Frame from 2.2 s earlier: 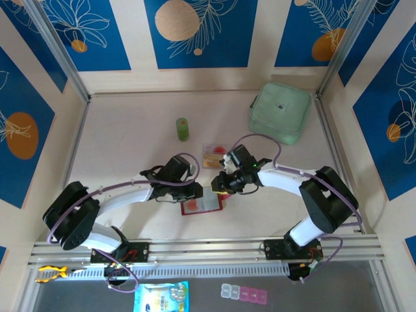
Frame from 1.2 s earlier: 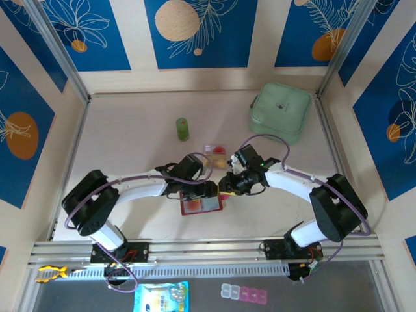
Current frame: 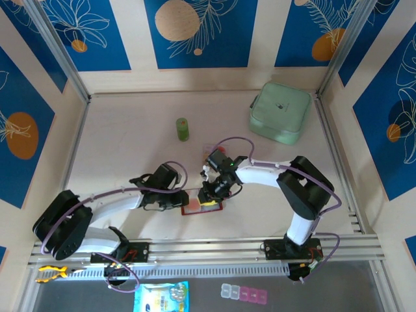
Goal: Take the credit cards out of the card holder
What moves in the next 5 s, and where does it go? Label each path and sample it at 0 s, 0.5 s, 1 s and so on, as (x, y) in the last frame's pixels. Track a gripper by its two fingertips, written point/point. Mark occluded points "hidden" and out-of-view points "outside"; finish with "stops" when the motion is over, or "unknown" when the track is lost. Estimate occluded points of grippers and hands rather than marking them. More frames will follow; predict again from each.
robot's left gripper: (182, 203)/(187, 202) (182, 201)/(184, 200) (182, 197)/(184, 196) (185, 195)/(186, 194) (188, 198)/(188, 198) (188, 198)/(188, 198) (188, 198)/(188, 198) (185, 199)/(186, 199) (186, 200)/(186, 199) (185, 200)/(185, 200) (189, 201)/(189, 201)
robot's right gripper: (201, 203)/(206, 203) (207, 205)/(211, 205) (209, 203)/(213, 203) (200, 197)/(205, 197) (199, 196)/(203, 197) (199, 198)/(203, 199) (198, 197)/(201, 198) (198, 197)/(202, 198) (199, 197)/(204, 198) (202, 196)/(207, 196) (203, 195)/(208, 195)

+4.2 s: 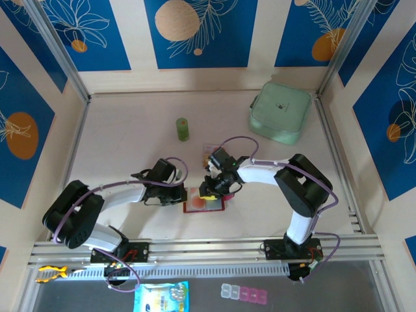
white card with red circle: (198, 199) (198, 199) (198, 199) (198, 199) (198, 199) (198, 199) (198, 198) (198, 198) (202, 198) (209, 196) (215, 183)
robot's right gripper: (202, 196)/(207, 197) (203, 194)/(207, 195) (203, 194)/(207, 195) (202, 196)/(206, 197) (203, 196)/(206, 197) (201, 196)/(205, 197) (203, 196)/(205, 196) (202, 196)/(203, 196) (205, 195)/(206, 195) (215, 194)/(215, 194) (222, 181)/(222, 181)

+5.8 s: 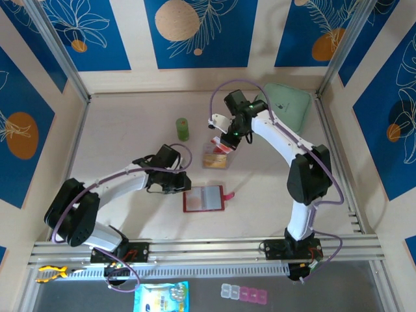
robot's left gripper: (187, 189)/(189, 188) (184, 189)/(187, 188) (183, 188)/(185, 188) (183, 189)/(186, 188) (183, 195)/(183, 194) (184, 197)/(184, 197) (184, 198)/(184, 197) (183, 197)/(184, 197) (183, 198)/(183, 198) (184, 195)/(185, 195) (189, 198)/(194, 197)
robot's right gripper: (225, 143)/(225, 143) (222, 141)/(222, 141) (221, 143)/(222, 141) (218, 147)/(219, 146) (204, 179)/(205, 178) (197, 189)/(202, 190) (194, 194)/(201, 194) (192, 197)/(198, 198) (196, 196)/(202, 197) (200, 196)/(206, 197) (203, 195)/(207, 197)

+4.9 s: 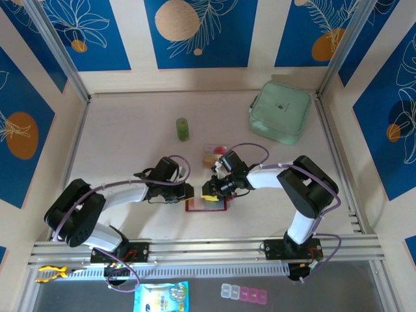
robot's left gripper: (189, 197)/(193, 196) (193, 196)/(197, 195) (195, 197)/(199, 195) (203, 191)/(207, 189) (211, 193)/(218, 190) (215, 196)/(223, 194) (205, 194)/(213, 191) (191, 194)/(194, 192) (191, 196)/(191, 196) stops
robot's right gripper: (203, 195)/(207, 197) (203, 195)/(207, 196) (204, 194)/(208, 197) (210, 186)/(215, 189) (220, 184)/(225, 187) (222, 187)/(228, 190) (215, 187)/(220, 189) (204, 189)/(209, 191) (202, 194)/(207, 196) stops

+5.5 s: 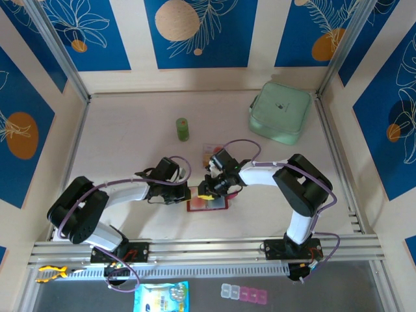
robot's right gripper: (199, 196)/(203, 197) (202, 196)/(206, 197) (202, 196)/(206, 197) (206, 196)/(210, 197) (207, 194)/(210, 195) (208, 194)/(212, 195) (208, 194)/(210, 195) (207, 195)/(209, 196) stops

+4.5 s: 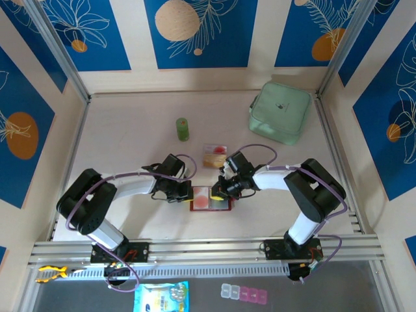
white card with red circle: (201, 198) (201, 198) (202, 198) (202, 198) (202, 198) (202, 198) (202, 198) (204, 197) (209, 197) (214, 196) (213, 197)

